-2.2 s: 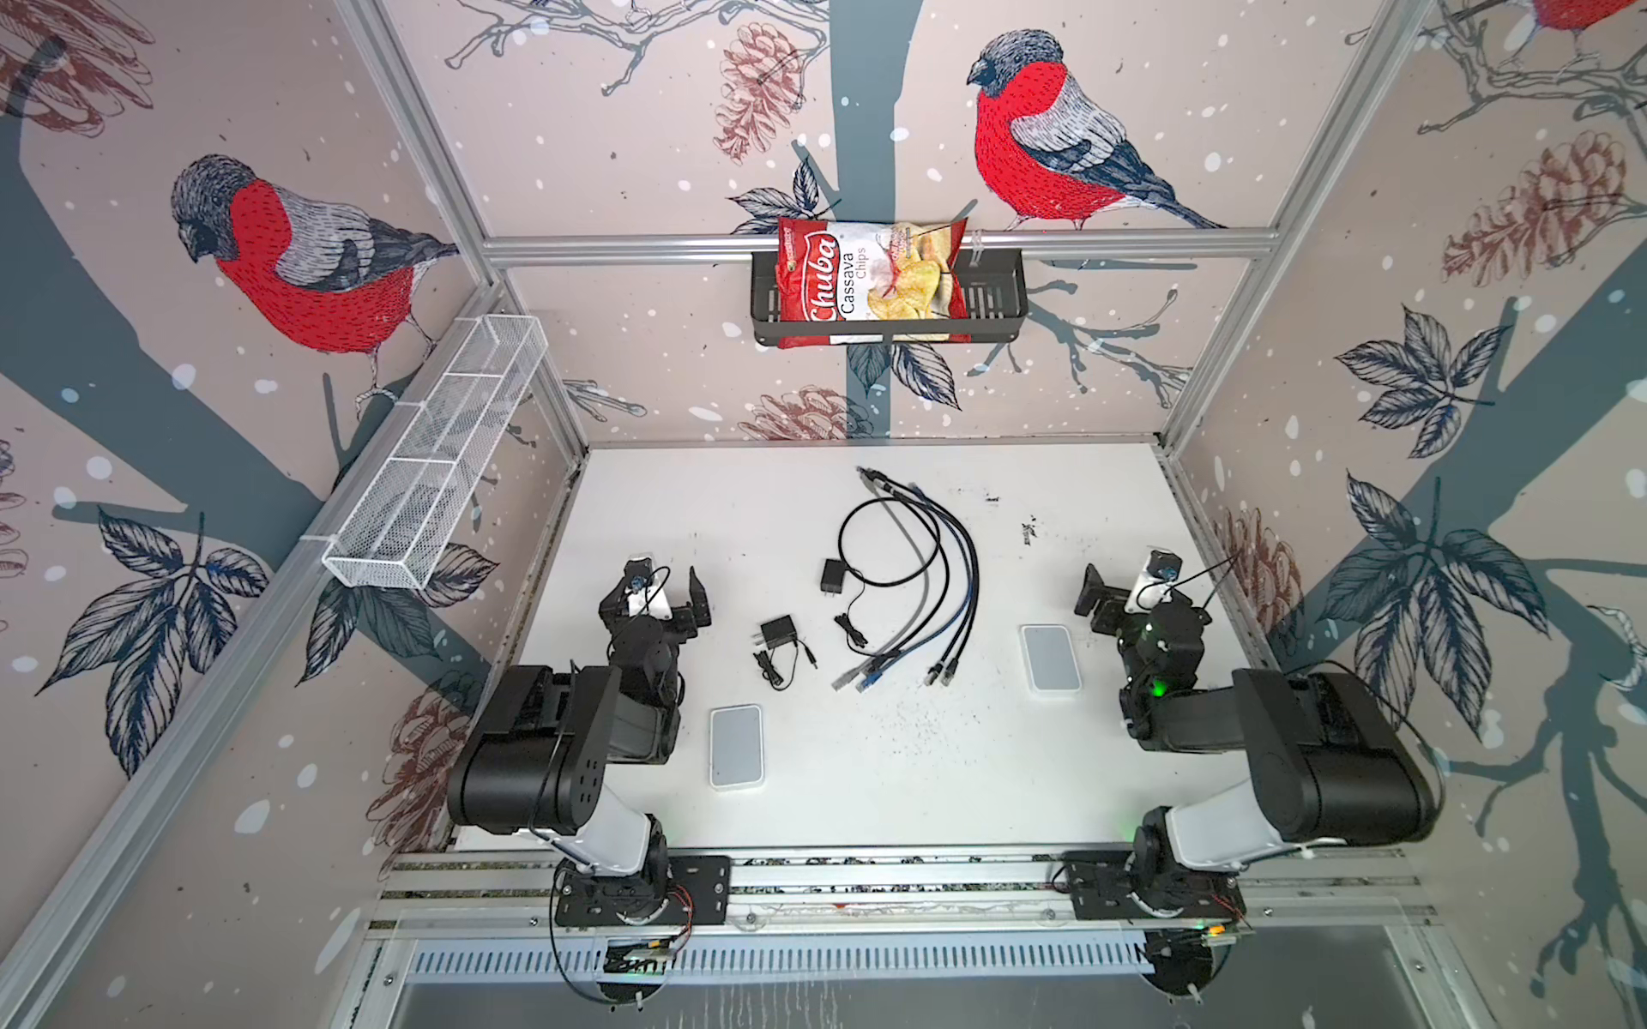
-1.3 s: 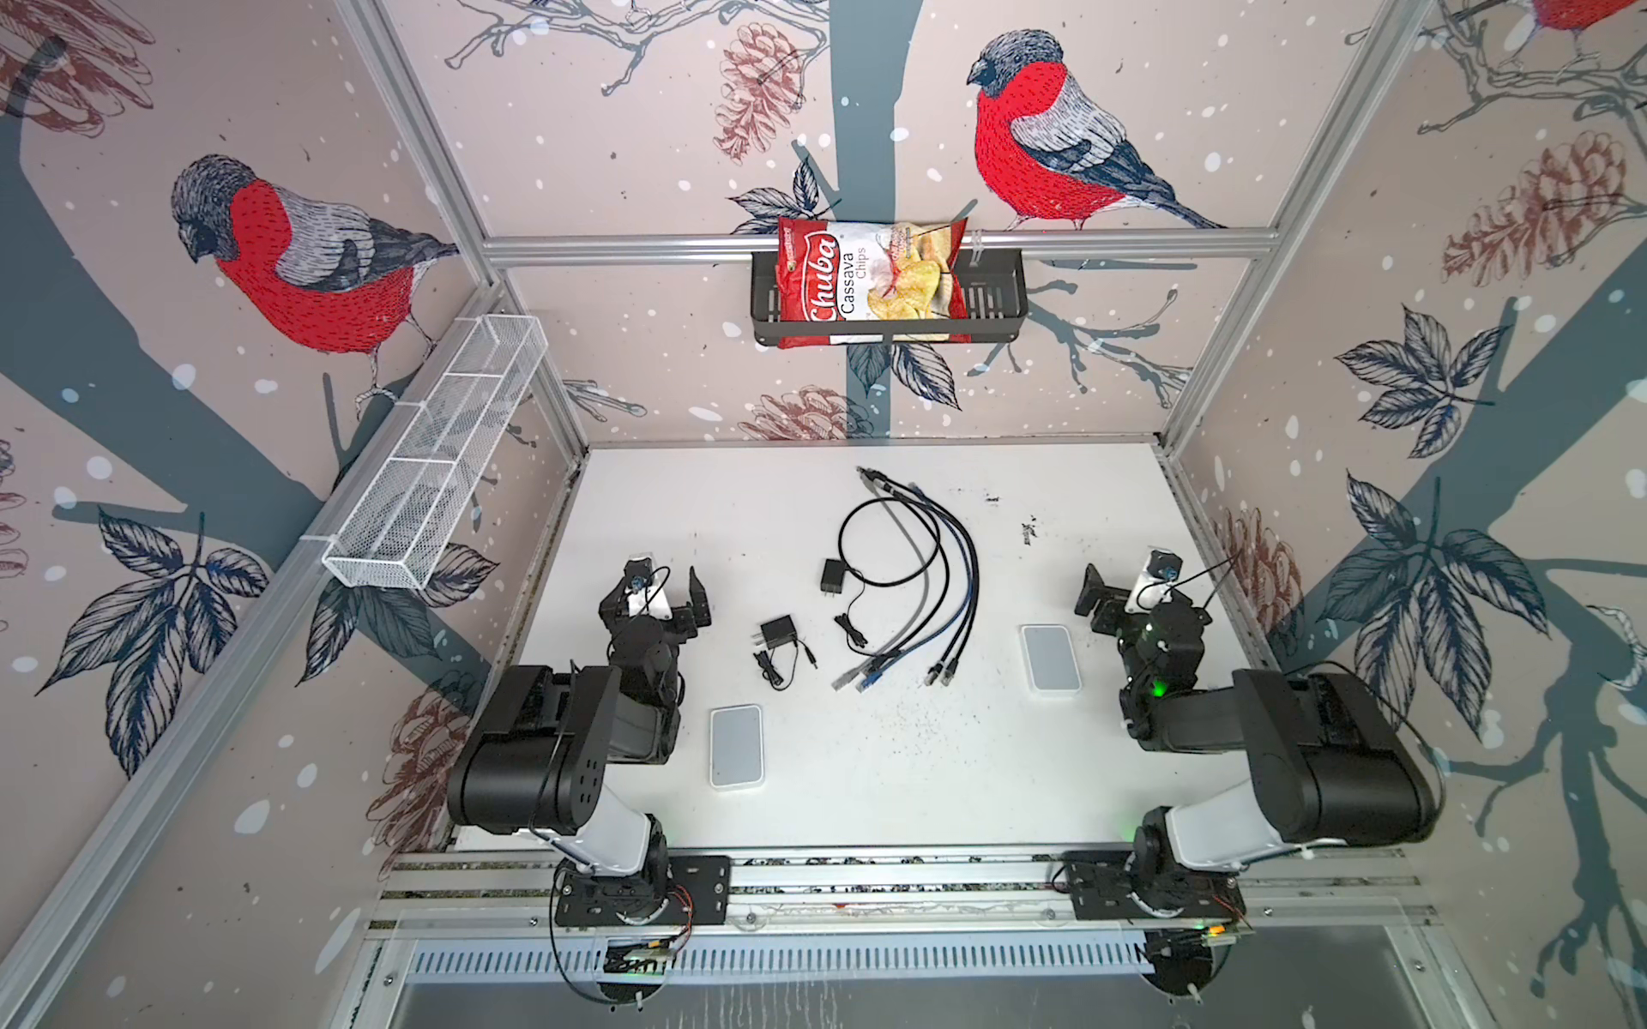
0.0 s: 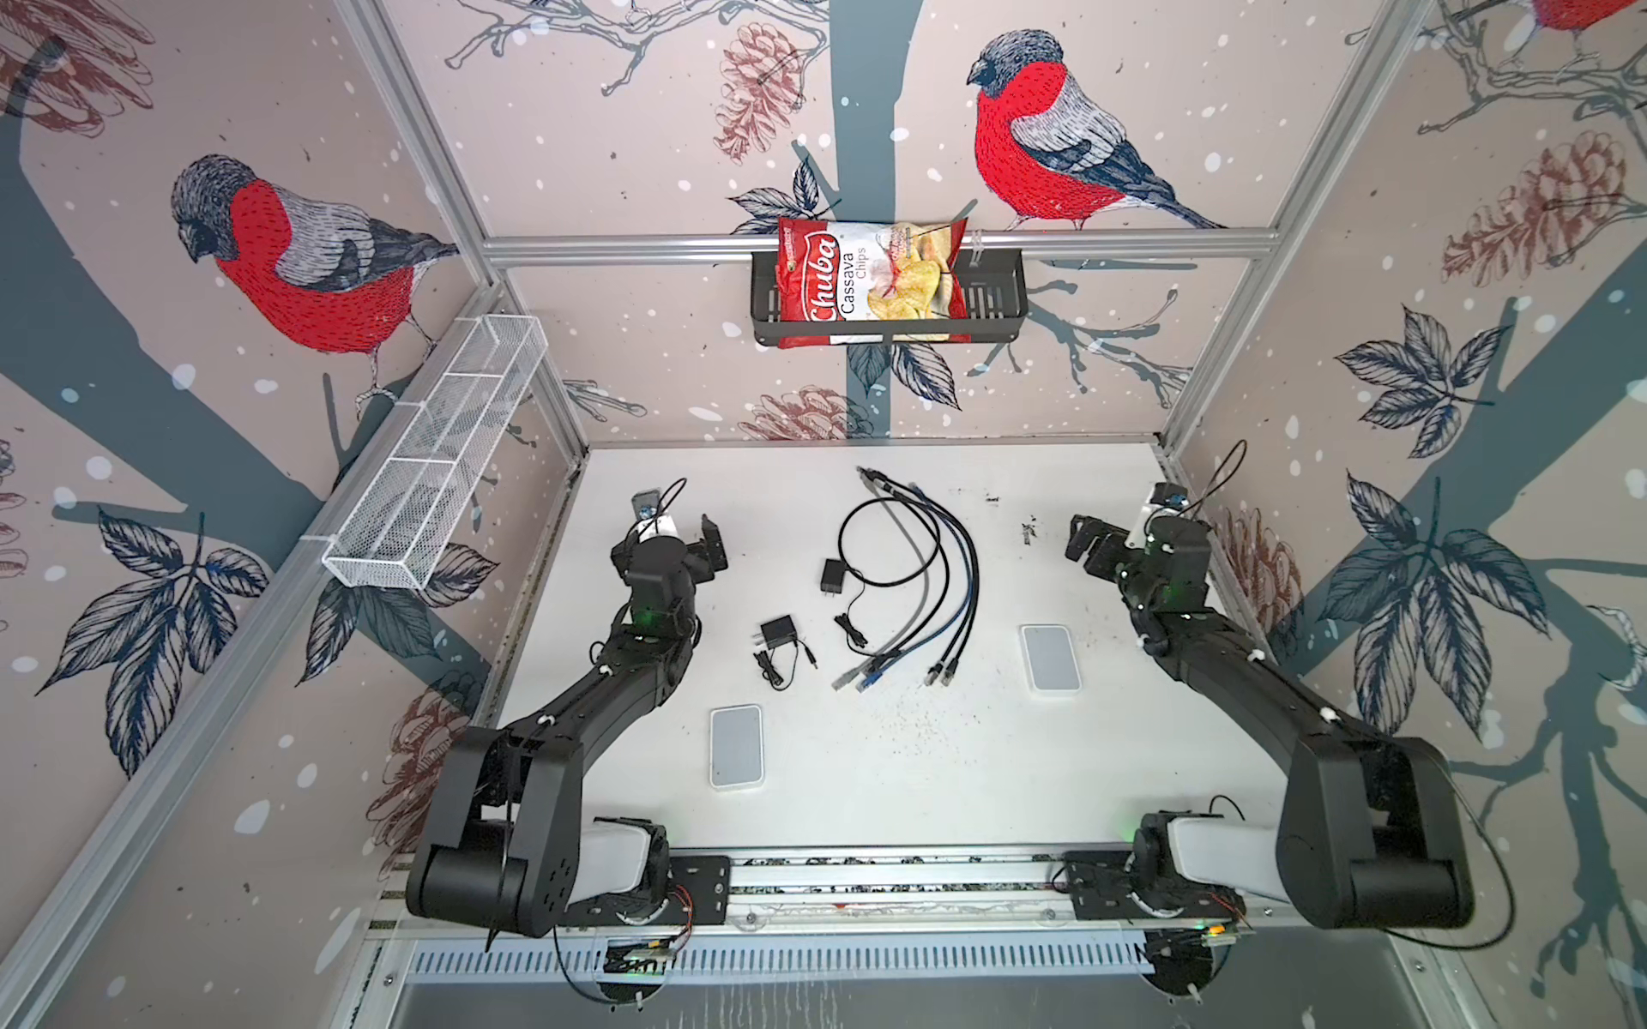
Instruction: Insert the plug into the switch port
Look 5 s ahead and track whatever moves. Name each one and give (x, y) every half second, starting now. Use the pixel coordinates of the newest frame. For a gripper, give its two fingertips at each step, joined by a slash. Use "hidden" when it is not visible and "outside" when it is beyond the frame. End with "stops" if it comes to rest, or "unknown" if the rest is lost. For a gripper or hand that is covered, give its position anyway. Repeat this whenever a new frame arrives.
robot's left gripper: (640, 533)/(704, 519) (721, 565)/(780, 557) (733, 581)/(790, 570) (707, 602)/(764, 580) (691, 648)/(748, 619) (684, 673)/(742, 642) (677, 680)/(736, 649) (678, 679)/(738, 650) (681, 678)/(740, 650) (683, 677)/(742, 651) (692, 698)/(752, 672)
robot's right gripper: (1075, 521)/(1130, 540) (968, 562)/(1024, 555) (928, 602)/(970, 585) (859, 623)/(884, 606) (815, 646)/(835, 631) (803, 652)/(818, 639) (798, 656)/(810, 645) (801, 654)/(810, 646) (795, 649)/(804, 641) (798, 645)/(799, 645) (811, 609)/(812, 609)

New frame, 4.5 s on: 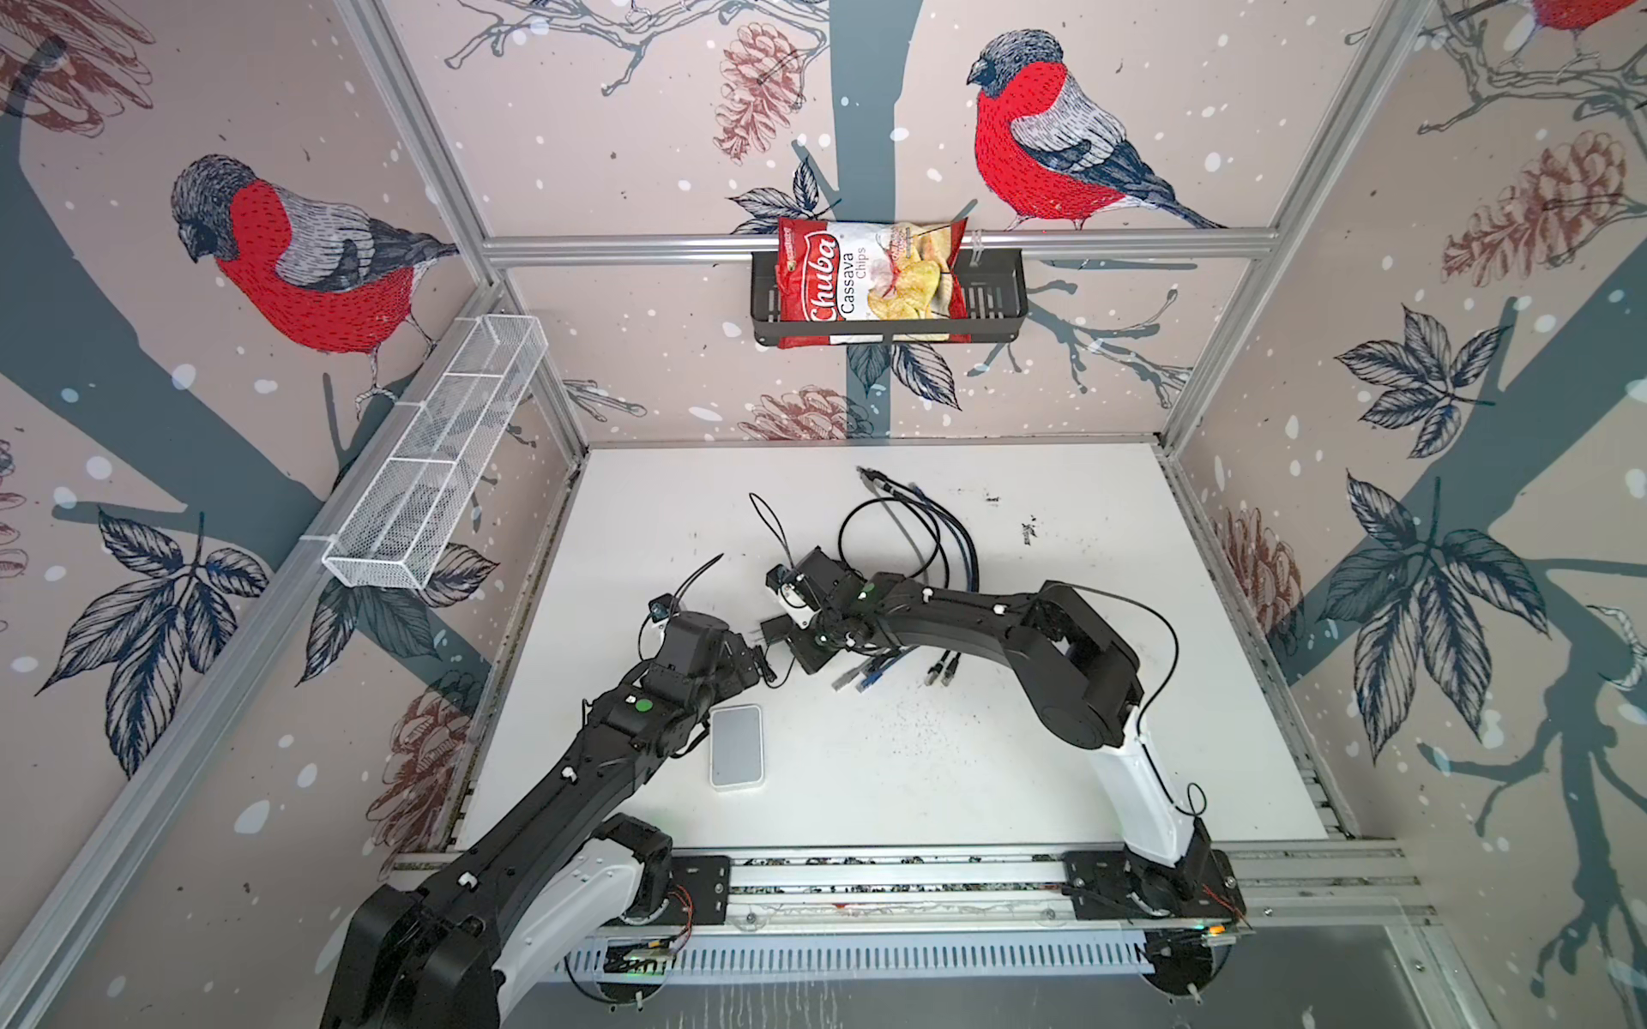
black power adapter with cord: (780, 638) (788, 621) (795, 606) (795, 605) (795, 605) (799, 602) (805, 591) (804, 581) (806, 588) stops
grey and white network switch: (736, 743) (736, 743) (736, 743) (736, 743) (736, 743) (751, 713) (788, 653) (815, 638) (821, 631) (827, 625) (831, 620)
robot's left gripper: (683, 677)/(742, 651) (691, 697)/(750, 671) (710, 723)/(773, 699) (700, 760)/(765, 739) (712, 757)/(763, 741) (729, 722)/(776, 709) (763, 650)/(807, 654) (804, 624)/(844, 646) (813, 609)/(853, 634) stops
robot's right gripper: (798, 645)/(798, 645) (810, 612)/(811, 612) (817, 599)/(818, 598) (823, 605)/(825, 605) (827, 604)/(828, 604) (837, 595)/(838, 594) (842, 569)/(843, 569) (821, 552)/(822, 551) (831, 567)/(832, 567) (838, 556)/(838, 555) (829, 567)/(830, 567)

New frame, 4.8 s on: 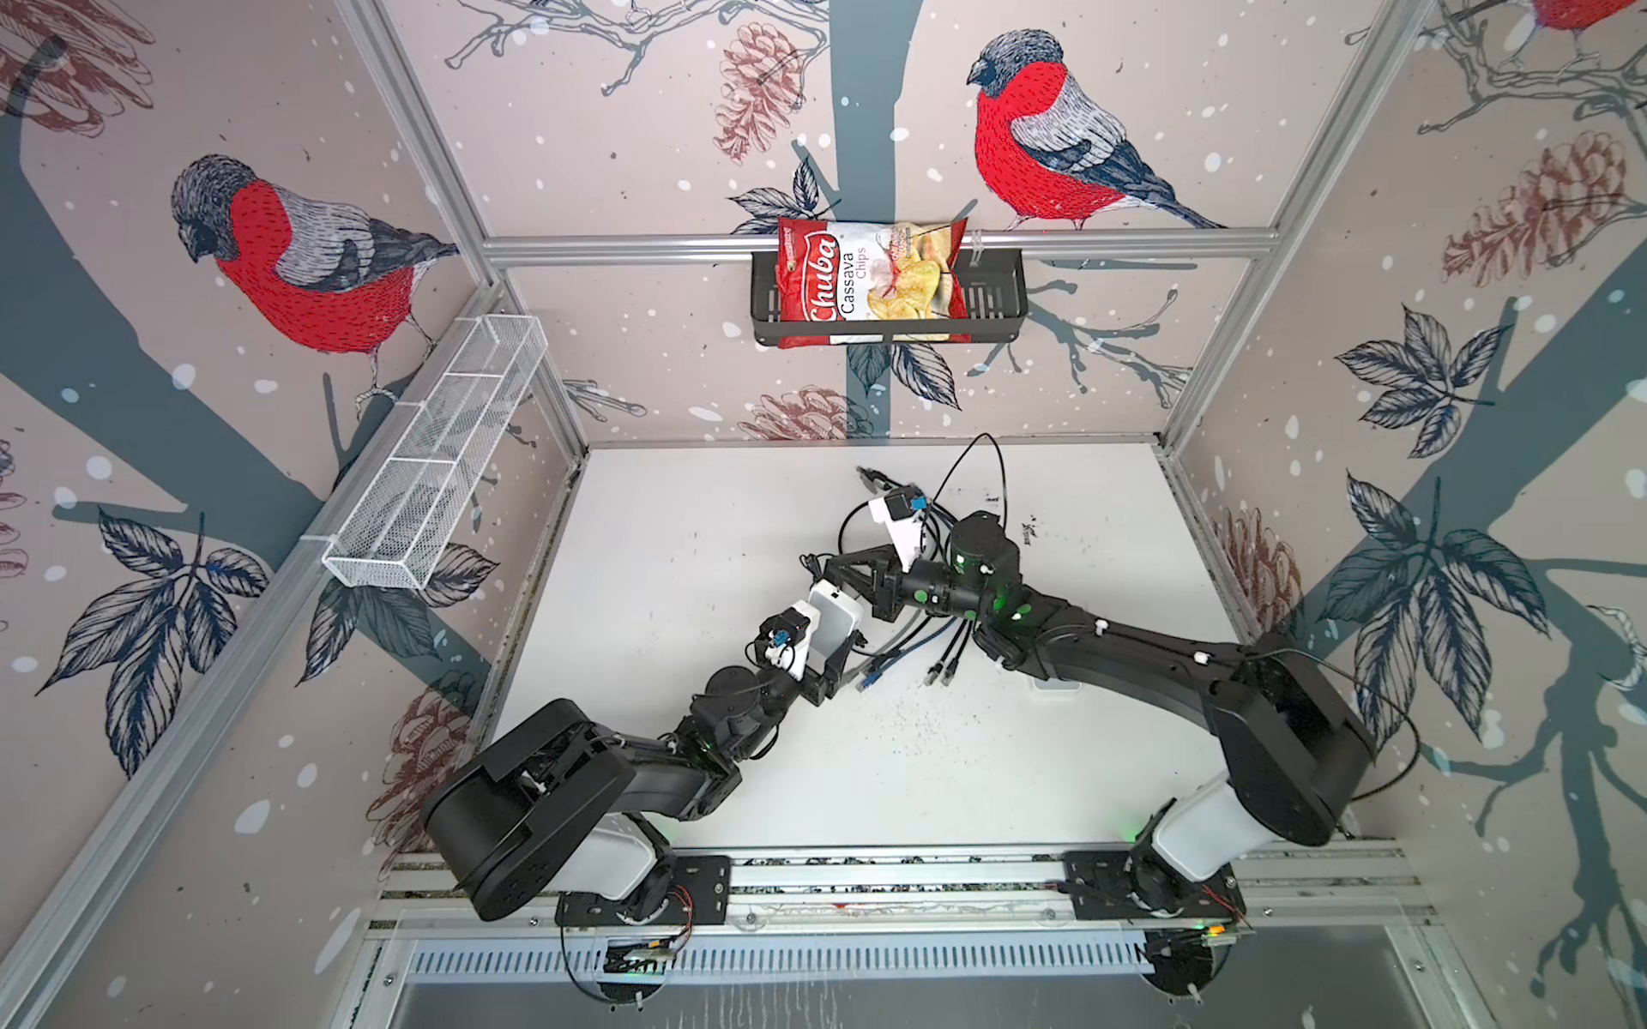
black power adapter with cord: (811, 599) (811, 599) (811, 599) (813, 599) (809, 595) hidden hidden (710, 592) stops
grey and white network switch: (831, 620) (829, 620) (831, 618) (829, 617) (822, 611) (784, 573) (775, 565) (766, 615) (764, 643) stops
robot's left gripper: (813, 603)/(854, 630) (812, 602)/(853, 628) (812, 601)/(854, 626) (809, 599)/(851, 623) (806, 594)/(848, 617) (754, 561)/(800, 562) (748, 549)/(792, 547) (759, 626)/(800, 622) (744, 649)/(788, 644) (737, 644)/(796, 642) (728, 637)/(789, 636)
robot's right gripper: (831, 564)/(831, 563) (824, 567)/(825, 566) (825, 569)/(825, 568) (825, 575)/(826, 574) (822, 571)/(823, 570) (809, 536)/(821, 529) (841, 532)/(862, 521) (878, 539)/(904, 531) (883, 543)/(912, 536) (900, 538)/(932, 531) (925, 542)/(952, 540)

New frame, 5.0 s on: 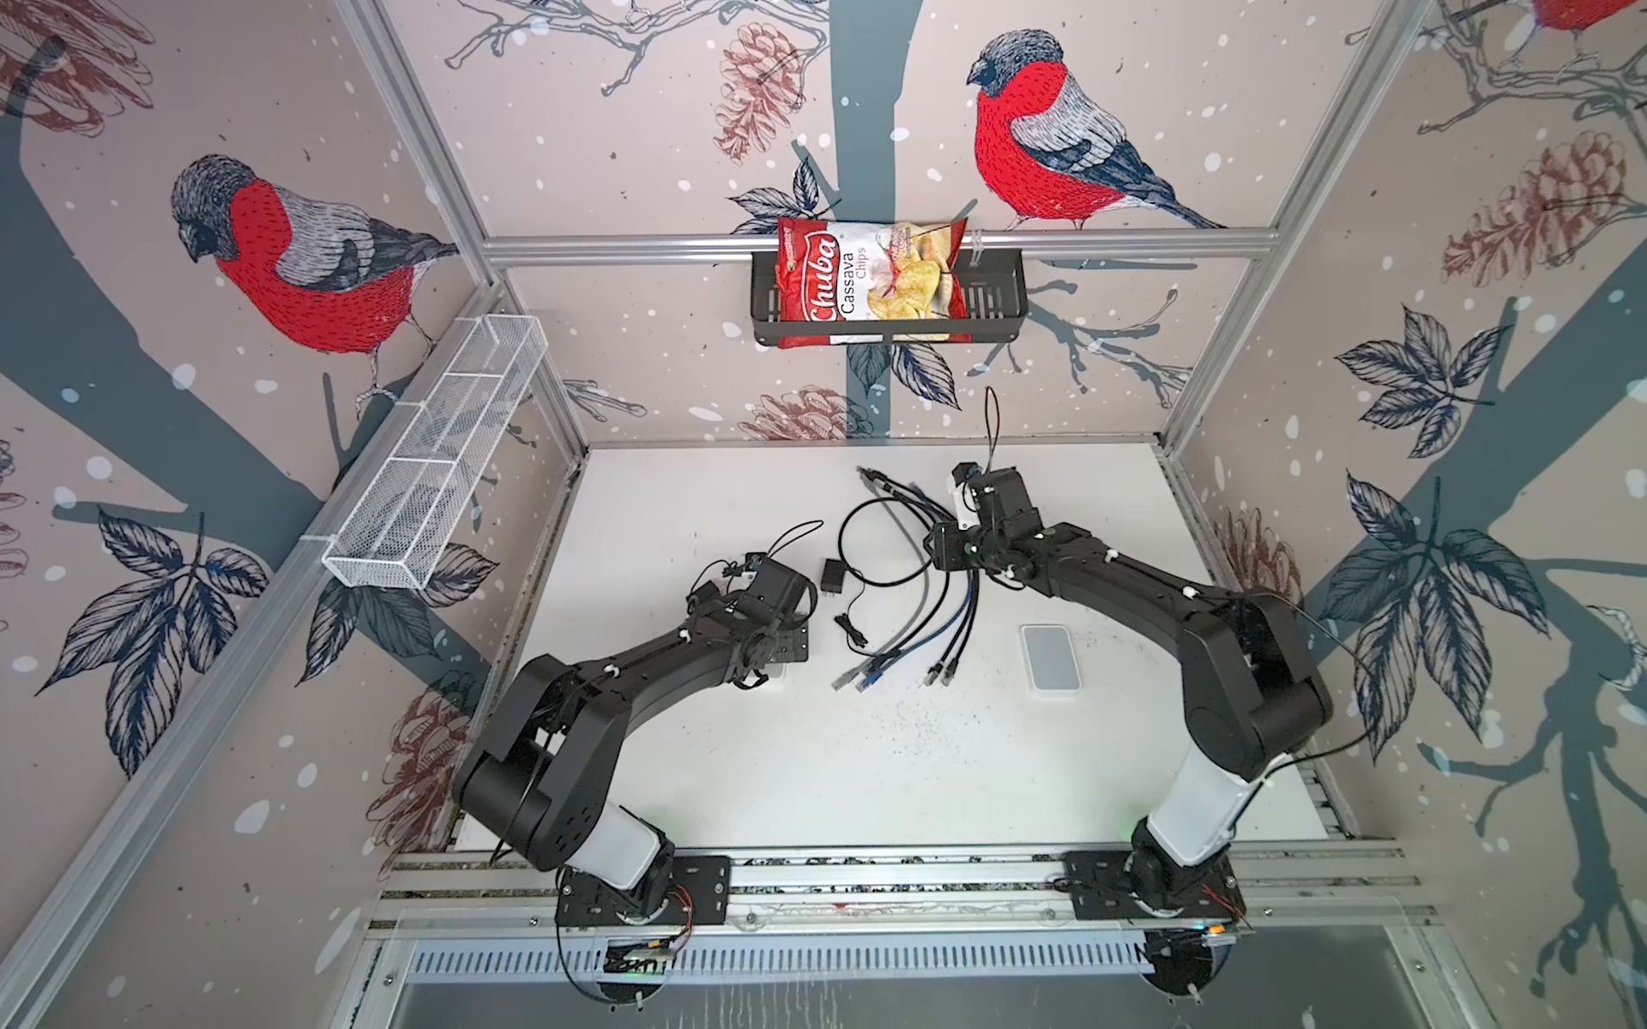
black ethernet cable: (963, 569) (963, 569) (963, 569) (963, 569) (969, 565) (985, 555) (996, 548) stops
robot's left gripper: (729, 634)/(790, 633) (761, 615)/(821, 624) (774, 606)/(832, 618) (772, 605)/(830, 617) (771, 604)/(830, 615) (786, 612)/(844, 636) (874, 621)/(919, 673) (925, 644)/(953, 705) (937, 641)/(957, 681) (937, 637)/(949, 657) (941, 644)/(947, 654)
robot's right gripper: (927, 543)/(953, 541) (955, 563)/(978, 562) (971, 557)/(985, 559) (973, 558)/(980, 560) (975, 557)/(977, 557) (1006, 535)/(1007, 535) (1018, 543)/(1019, 544) (1021, 536)/(1022, 537) (1020, 531)/(1022, 532) (1019, 539)/(1020, 539) (1020, 547)/(1021, 547)

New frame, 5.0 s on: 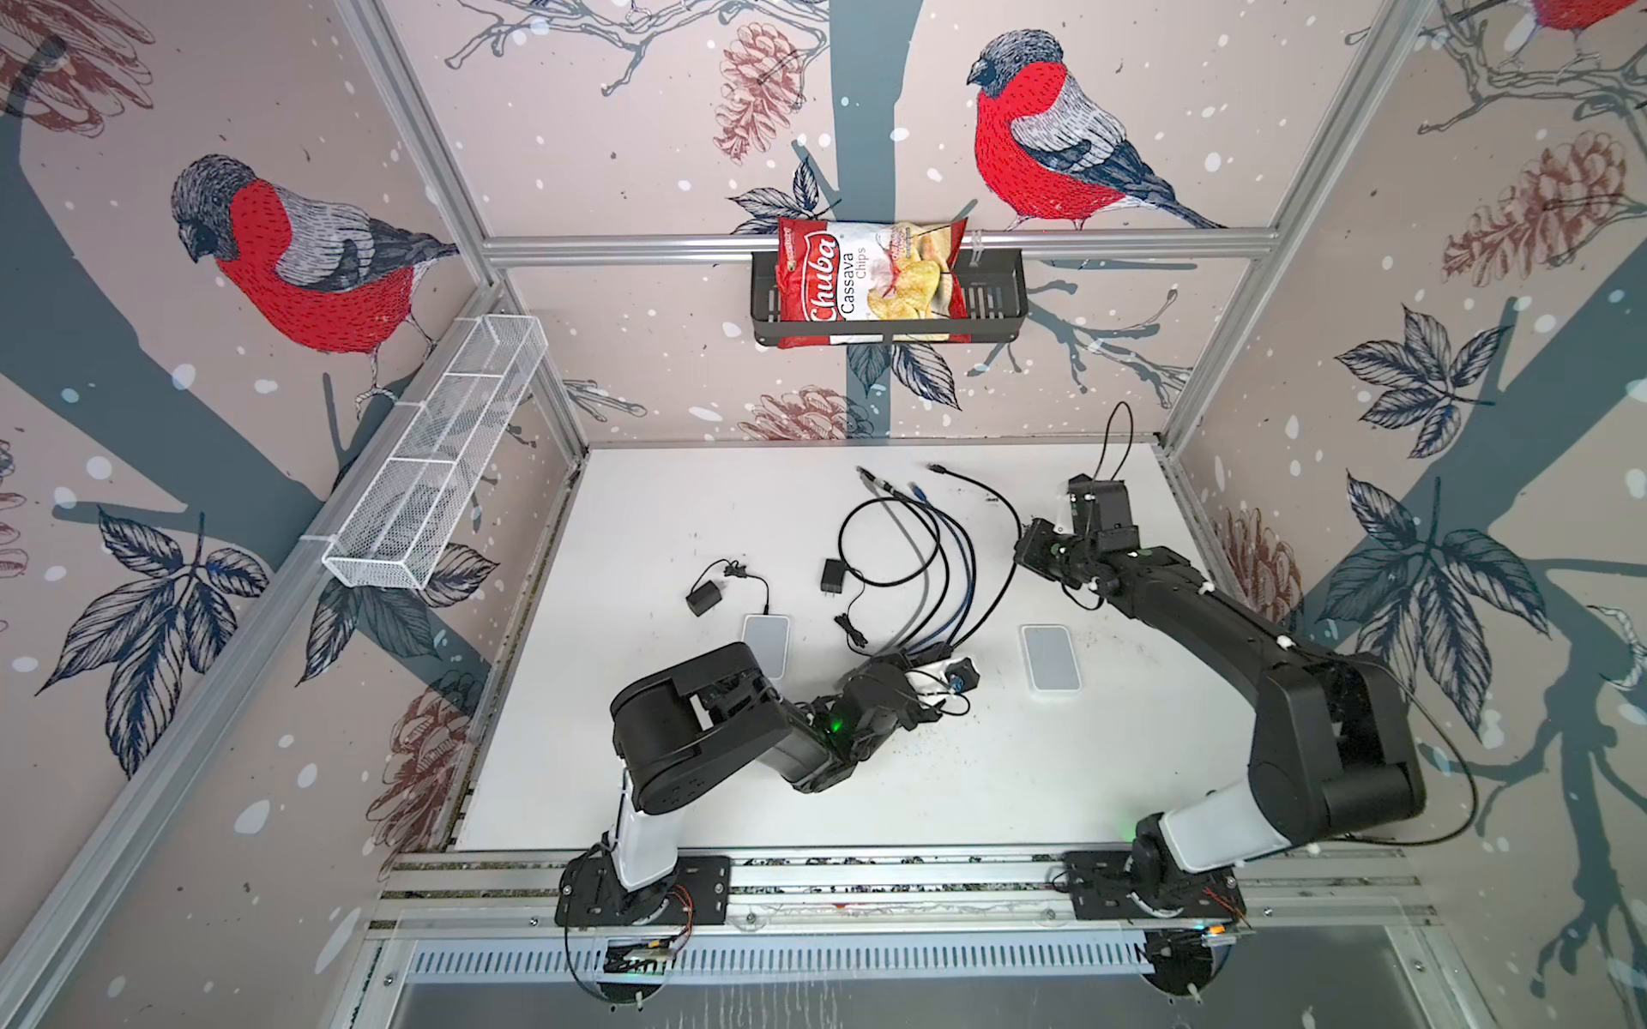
black ethernet cable: (998, 558) (987, 574) (975, 590) (969, 606) (971, 617) (965, 617) (955, 617) stops
robot's left gripper: (941, 644)/(947, 653) (949, 662)/(954, 672) (917, 675)/(922, 685) (894, 661)/(899, 671) (898, 667)/(903, 677) (898, 669)/(902, 679) (874, 654)/(891, 685) (841, 647)/(865, 692) (867, 650)/(876, 673) (878, 664)/(880, 671) (879, 667)/(881, 674)
robot's right gripper: (1019, 545)/(1021, 546) (1000, 550)/(1022, 553) (954, 554)/(980, 536) (932, 613)/(945, 578) (919, 682)/(921, 649) (909, 672)/(910, 650) (898, 653)/(898, 651) (902, 650)/(902, 648) (905, 666)/(905, 663) stops

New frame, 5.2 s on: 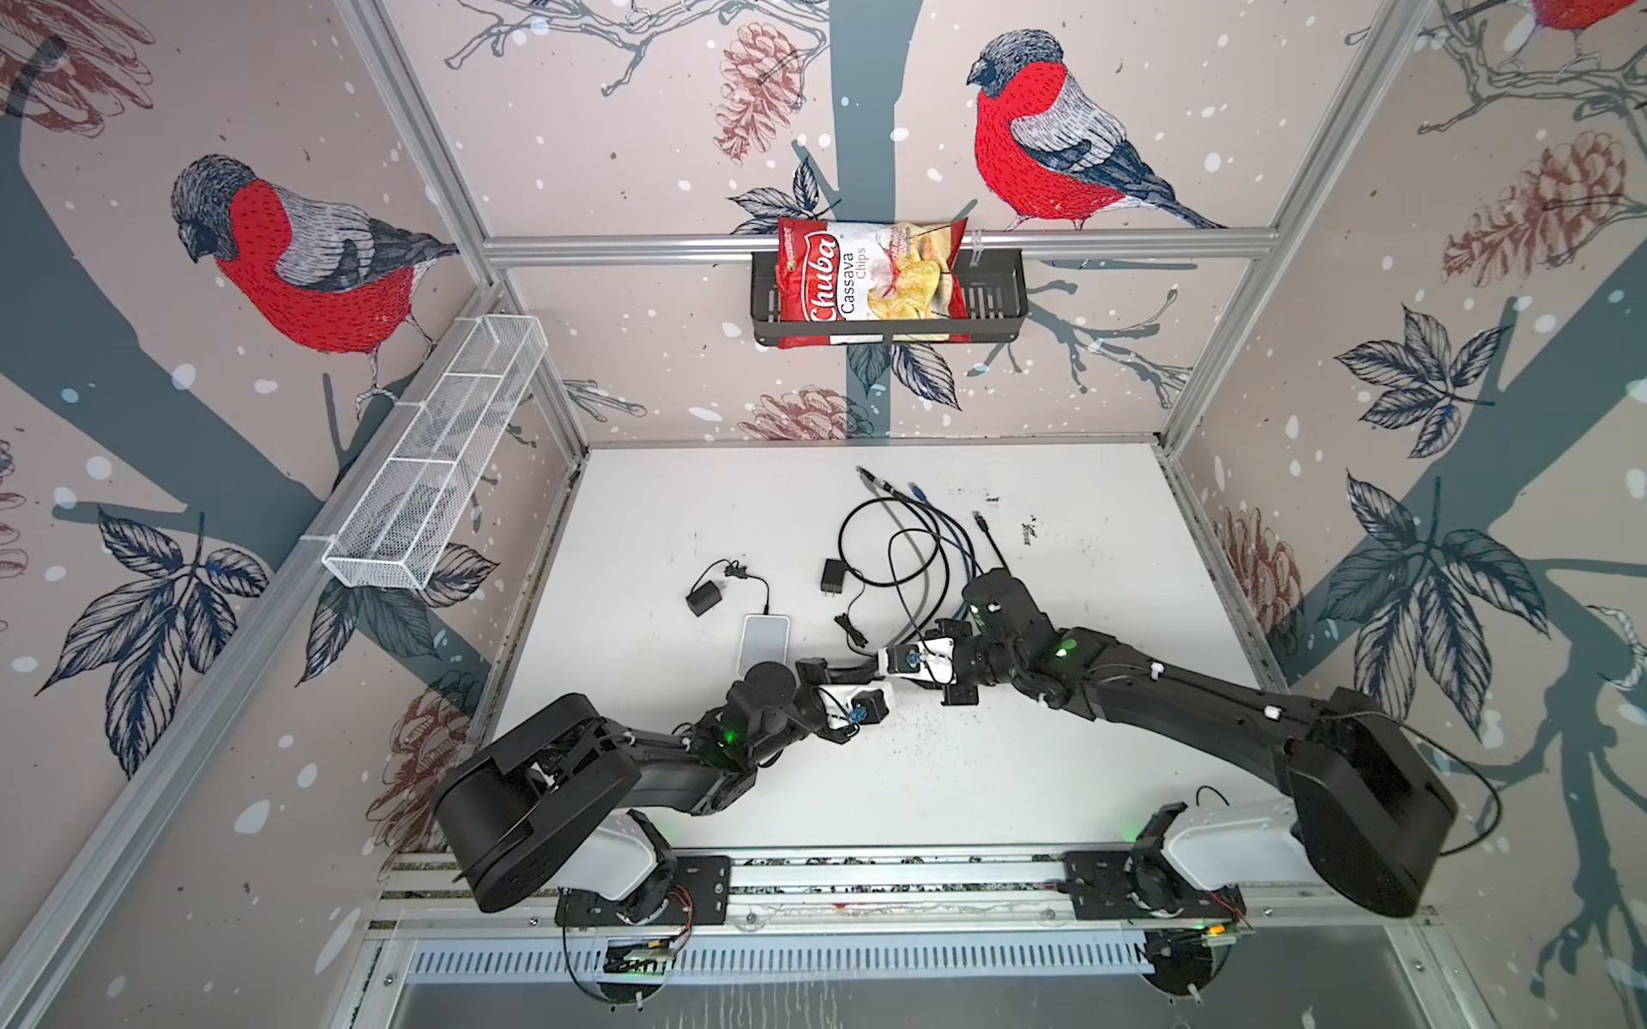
robot's left gripper: (879, 667)/(881, 675) (877, 669)/(879, 676) (873, 661)/(880, 680) (803, 578)/(861, 618) (751, 612)/(812, 622) (724, 650)/(781, 646) (723, 634)/(769, 621) (736, 630)/(775, 620) (743, 628)/(775, 620) stops
robot's right gripper: (898, 674)/(898, 661) (898, 677)/(898, 662) (897, 671)/(897, 665) (882, 648)/(883, 643) (862, 631)/(863, 626) (852, 628)/(854, 623) (830, 640)/(831, 636) (820, 646)/(822, 642) (813, 642)/(814, 638) stops

